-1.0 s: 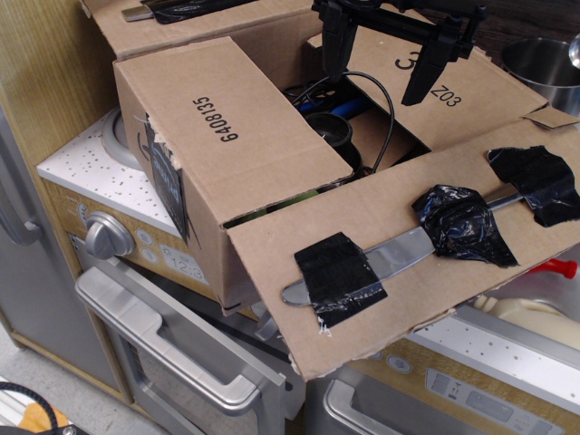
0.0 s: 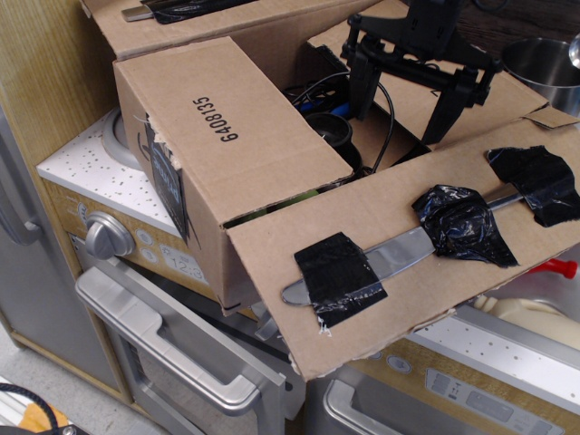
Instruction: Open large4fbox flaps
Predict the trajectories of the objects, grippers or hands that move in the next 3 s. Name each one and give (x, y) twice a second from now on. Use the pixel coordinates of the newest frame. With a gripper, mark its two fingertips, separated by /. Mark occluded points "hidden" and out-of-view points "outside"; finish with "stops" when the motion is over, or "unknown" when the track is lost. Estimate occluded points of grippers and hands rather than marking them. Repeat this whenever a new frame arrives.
cardboard box flap printed 6408135: (228, 126) (228, 126) (228, 126) (228, 114) (225, 102) (204, 87) (170, 81)
black robot gripper: (357, 119)/(429, 143) (325, 143)/(387, 170) (304, 150)/(362, 177) (286, 124)/(340, 153) (266, 93)/(320, 124) (225, 62)/(277, 94) (169, 56)/(217, 91)

